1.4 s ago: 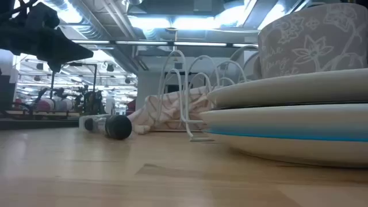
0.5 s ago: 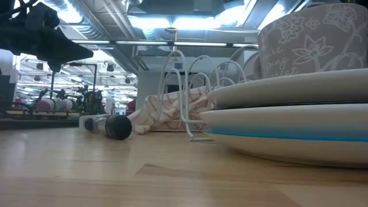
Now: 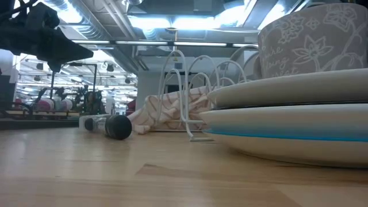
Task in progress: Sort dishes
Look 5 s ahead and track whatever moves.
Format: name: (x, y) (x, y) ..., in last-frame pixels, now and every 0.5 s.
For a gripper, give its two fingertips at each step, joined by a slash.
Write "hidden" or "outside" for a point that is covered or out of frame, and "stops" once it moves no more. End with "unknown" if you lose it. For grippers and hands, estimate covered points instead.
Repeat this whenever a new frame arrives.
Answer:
robot's left gripper: (93, 56)/(93, 56) (93, 56)/(93, 56) (93, 56)/(93, 56) (93, 55)/(93, 55) (94, 52)/(94, 52) (106, 13)/(106, 13) (158, 7)/(158, 7) (206, 36)/(207, 35) (232, 41)/(239, 38) (238, 59)/(245, 57) (262, 76)/(271, 77)

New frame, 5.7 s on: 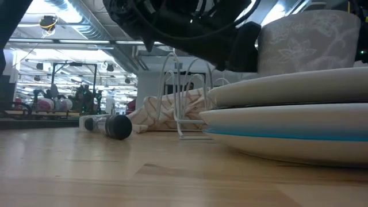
gray floral mug: (308, 51) (316, 33) (242, 2) (185, 25) (129, 48) (108, 91) (107, 108) (108, 113) (112, 113) (115, 112) (119, 111)
robot's left gripper: (273, 70)/(275, 70) (282, 43)/(283, 43) outside (159, 9)/(160, 9) (104, 44)/(106, 44) (82, 91)/(84, 91) (80, 105)/(81, 105) (79, 109)/(84, 110) (79, 126)/(87, 128) (82, 126)/(89, 128) (95, 114)/(98, 117)

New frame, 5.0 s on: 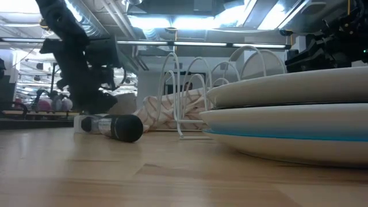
plain white plate: (302, 89) (302, 89) (302, 89) (302, 89) (302, 89) (302, 88) (301, 87) (301, 86) (300, 83) (297, 72) (296, 78)
black-rimmed white plate: (304, 120) (304, 120) (304, 120) (304, 120) (304, 120) (304, 120) (304, 120) (304, 120) (302, 118) (298, 112) (298, 115)
robot's left gripper: (95, 114)/(98, 117) (109, 103)/(112, 107) (121, 93)/(127, 98) (134, 86)/(140, 86) (172, 50)/(176, 42) (197, 54)/(195, 52) (196, 61)/(193, 62) (192, 68)/(187, 69) (189, 72)/(184, 73) stops
robot's right gripper: (287, 67)/(285, 63) (287, 67)/(285, 63) (287, 66)/(285, 63) (296, 61)/(291, 64) (328, 92)/(323, 100) (329, 89)/(324, 99) (323, 91)/(320, 102) (319, 97)/(316, 107) (318, 99)/(315, 109) (307, 110)/(305, 116) (296, 109)/(296, 109)

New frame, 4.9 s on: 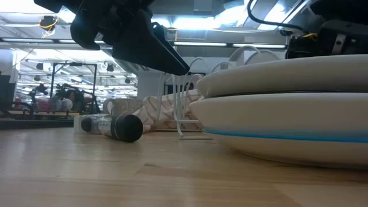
plain white plate: (296, 77) (294, 82) (289, 84) (282, 82) (275, 80) (271, 76) (268, 71) (272, 53) (280, 26) (272, 7) (262, 2)
blue-rimmed white plate: (305, 148) (305, 148) (305, 148) (305, 148) (305, 148) (303, 148) (300, 149) (298, 149) stops
robot's left gripper: (188, 72)/(184, 74) (188, 73)/(183, 75) (190, 70)/(186, 72) (191, 68)/(196, 61) (192, 74)/(200, 64) (195, 73)/(201, 67) (198, 69)/(200, 67) (212, 42)/(212, 42) (222, 8)/(222, 8) outside outside
robot's right gripper: (297, 109)/(297, 110) (291, 108)/(291, 108) (275, 89)/(275, 90) (262, 68)/(262, 68) (255, 59)/(255, 59) (246, 43)/(246, 43) (245, 35)/(245, 37) (252, 3)/(251, 7) outside outside outside

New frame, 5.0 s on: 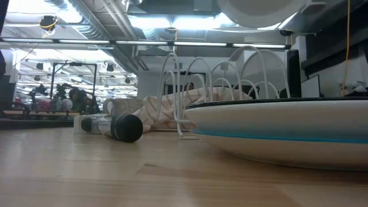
plain white plate: (262, 2) (241, 6) (243, 28) (244, 49) (242, 68) (242, 74) stops
striped dish towel: (183, 112) (183, 112) (183, 112) (182, 112) (177, 112) stops
robot's left gripper: outside outside (221, 1)/(221, 1) (226, 27)/(226, 27) (228, 44)/(228, 44) (232, 46)/(232, 47) (234, 46)/(234, 47) (234, 46)/(234, 47) (236, 44)/(236, 46) (237, 43)/(237, 44) (237, 42)/(237, 43)
robot's right gripper: outside outside outside outside (261, 7)/(262, 7) (261, 8)/(262, 8) (261, 9)/(262, 9) (268, 35)/(270, 35) (265, 49)/(268, 49) stops

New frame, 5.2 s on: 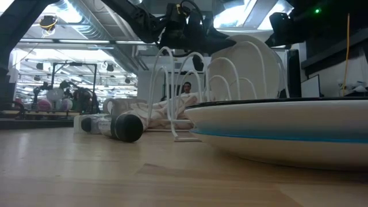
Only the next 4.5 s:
plain white plate: (244, 74) (251, 71) (252, 67) (252, 65) (253, 64) (254, 63) (252, 64) (250, 64) stops
black-rimmed white plate: (294, 118) (294, 118) (294, 118) (294, 118) (294, 118) (294, 118) (294, 118) (297, 118) (303, 118) (309, 117)
blue-rimmed white plate: (297, 149) (297, 149) (297, 149) (297, 149) (297, 149) (297, 149) (297, 149) (299, 150) (306, 152) (312, 154)
white wire dish rack: (217, 93) (224, 91) (227, 91) (229, 91) (230, 92) (231, 92) (230, 92) (228, 91) (225, 90) (225, 89)
robot's left gripper: (237, 41)/(237, 41) (238, 37)/(238, 37) (238, 31)/(238, 31) (238, 30)/(238, 30) (238, 30)/(238, 30) (238, 29)/(238, 29) (238, 29)/(238, 29) (238, 28)/(238, 29) (238, 25)/(238, 29) (237, 20)/(238, 25)
robot's right gripper: (264, 47)/(266, 47) (251, 22)/(253, 22) (246, 23)/(248, 24) (244, 20)/(245, 20) (243, 21)/(247, 20) (247, 23)/(251, 22) (249, 26)/(250, 25) stops

